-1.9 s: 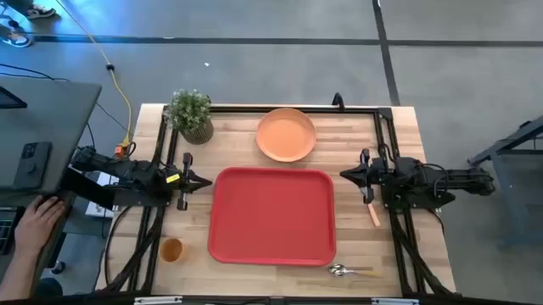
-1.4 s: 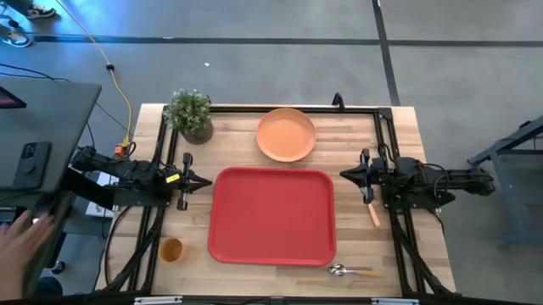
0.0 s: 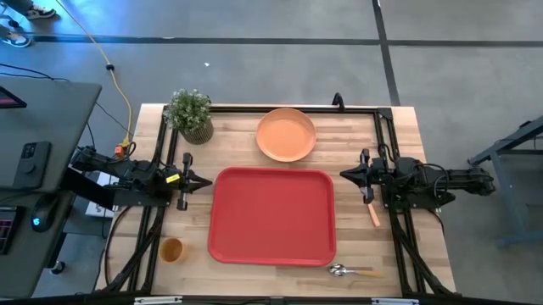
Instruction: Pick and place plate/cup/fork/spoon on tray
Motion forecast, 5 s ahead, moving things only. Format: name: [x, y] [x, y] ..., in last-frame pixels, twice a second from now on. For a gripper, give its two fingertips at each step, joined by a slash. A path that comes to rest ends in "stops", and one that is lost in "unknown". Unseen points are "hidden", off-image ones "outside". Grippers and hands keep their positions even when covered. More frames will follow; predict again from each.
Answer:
robot's left gripper: [212, 183]/[212, 183] [212, 183]/[212, 183] [212, 183]/[212, 183] [204, 166]/[204, 166] [204, 161]/[204, 162] [208, 152]/[209, 152] [208, 149]/[210, 150] [208, 146]/[208, 147] [206, 141]/[207, 142] [203, 137]/[204, 138] [203, 137]/[204, 138]
robot's right gripper: [340, 174]/[340, 174] [340, 174]/[340, 174] [340, 174]/[340, 174] [340, 174]/[340, 174] [343, 169]/[343, 169] [347, 150]/[347, 150] [347, 147]/[347, 147] [340, 149]/[340, 149] [338, 137]/[343, 135] [327, 130]/[333, 129] [312, 133]/[317, 132]

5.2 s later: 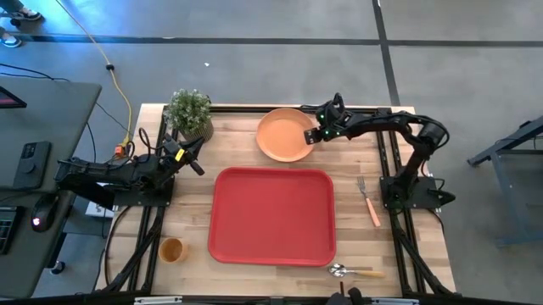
orange plate: [286, 135] [288, 141] [285, 140] [278, 138] [275, 138] [274, 133] [276, 135] [272, 144] [266, 155] [265, 179] [270, 223]
red tray: [272, 216] [272, 216] [272, 216] [272, 218] [272, 220] [272, 222] [272, 222] [272, 227] [270, 234] stops
robot's left gripper: [203, 137]/[204, 138] [203, 137]/[204, 138] [204, 137]/[204, 138] [205, 139]/[206, 139] [207, 140]/[207, 141] [210, 146]/[210, 147] [210, 146]/[211, 147] [216, 144]/[220, 152] [221, 152]/[224, 161] stops
robot's right gripper: [311, 137]/[316, 136] [312, 135]/[313, 135] [307, 129]/[307, 129] [299, 121]/[299, 121] [294, 119]/[294, 119] [297, 114]/[297, 114] [298, 115]/[298, 115] [286, 122]/[286, 122] [293, 133]/[293, 133] [284, 143]/[284, 143] [282, 198]/[282, 198]

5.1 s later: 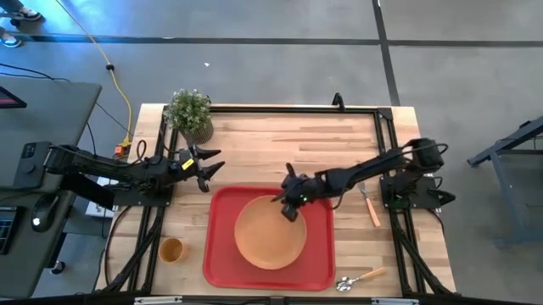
orange plate: [271, 232] [267, 235] [267, 235] [268, 231] [268, 215] [268, 201] [273, 204] [283, 202] [278, 198] [273, 193] [272, 190]
red tray: [270, 238] [270, 238] [270, 238] [271, 234] [271, 218] [271, 206] [277, 210] [284, 208] [279, 202] [273, 197] [273, 194]
robot's left gripper: [221, 152]/[225, 162] [221, 152]/[225, 161] [221, 151]/[225, 160] [219, 146]/[224, 155] [219, 146]/[224, 155] [219, 146]/[224, 155] [218, 145]/[224, 154] [218, 143]/[223, 152] stops
robot's right gripper: [282, 202]/[282, 202] [280, 207]/[282, 202] [288, 203]/[292, 193] [289, 193]/[292, 186] [291, 173]/[295, 168] [300, 174]/[301, 168] [329, 192]/[332, 187] [338, 197]/[341, 192] [325, 177]/[327, 172] [314, 173]/[315, 167] [321, 166]/[325, 162]

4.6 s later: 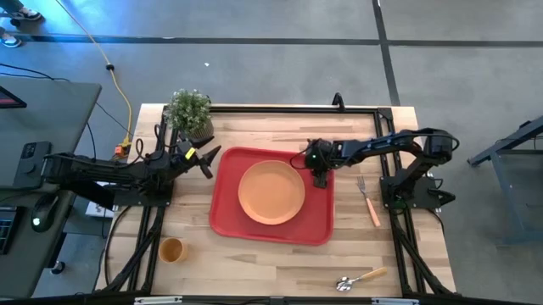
orange cup: [173, 250] [173, 250] [173, 250] [173, 250] [173, 250] [173, 250] [173, 250] [172, 254] [171, 260] [171, 270] [171, 270]
robot's left gripper: [215, 137]/[221, 146] [217, 144]/[223, 152] [221, 150]/[225, 159] [221, 143]/[224, 151] [218, 180]/[220, 186] [203, 199]/[204, 207] [187, 212]/[187, 220] [173, 225]/[174, 233] [173, 231]/[174, 239] [174, 237]/[175, 242] [175, 237]/[176, 242]
robot's right gripper: [312, 171]/[313, 165] [327, 166]/[332, 161] [325, 151]/[331, 148] [319, 133]/[324, 128] [317, 135]/[322, 130] [314, 127]/[318, 121] [293, 156]/[295, 151] [285, 166]/[287, 161] [297, 165]/[299, 159] [304, 164]/[307, 158] [305, 164]/[308, 157]

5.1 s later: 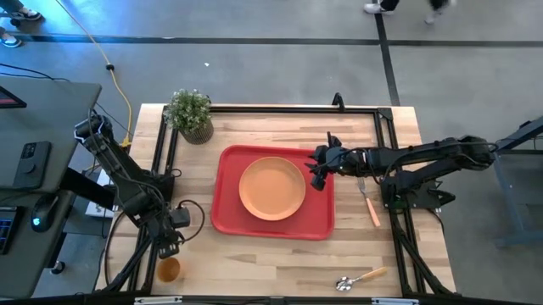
orange cup: [171, 269] [171, 269] [171, 269] [171, 269] [170, 269] [170, 267] [180, 247] [203, 200] [227, 154] [228, 162] [228, 161]
robot's left gripper: [175, 237]/[176, 243] [183, 239]/[184, 245] [179, 256]/[180, 262] [189, 250]/[189, 261] [175, 254]/[176, 266] [171, 255]/[172, 268] [174, 235]/[174, 236] [206, 168]/[206, 168] [221, 146]/[221, 147] [225, 152]/[225, 153] [228, 138]/[233, 146]
robot's right gripper: [305, 164]/[308, 157] [303, 166]/[306, 160] [299, 171]/[302, 164] [297, 170]/[300, 163] [297, 170]/[300, 162] [298, 171]/[301, 163] [302, 171]/[305, 162] [321, 156]/[325, 148] [344, 164]/[351, 157] [351, 168]/[357, 162] [358, 187]/[365, 182]

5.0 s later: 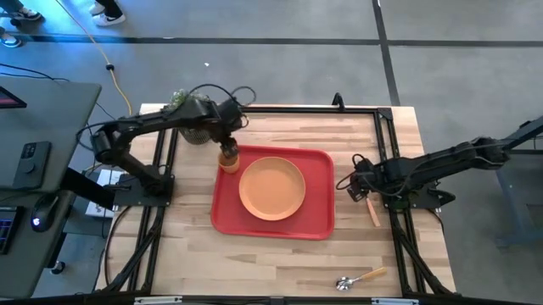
fork with peach handle: [368, 202] [368, 202] [369, 202] [345, 191] [326, 191] [321, 195] stops
robot's left gripper: [228, 138]/[233, 146] [238, 131]/[242, 141] [255, 130]/[259, 141] [263, 120]/[268, 130] [266, 118]/[271, 129] [265, 119]/[269, 130] [268, 122]/[272, 133] [276, 133]/[279, 145] stops
robot's right gripper: [358, 187]/[365, 182] [363, 195]/[369, 189] [363, 196]/[364, 195] [342, 177]/[342, 177] [326, 179]/[327, 179] [317, 185]/[321, 185] [327, 224]/[330, 218] [351, 252]/[353, 245] [357, 276]/[357, 268] [360, 281]/[359, 273] [357, 271]/[357, 270]

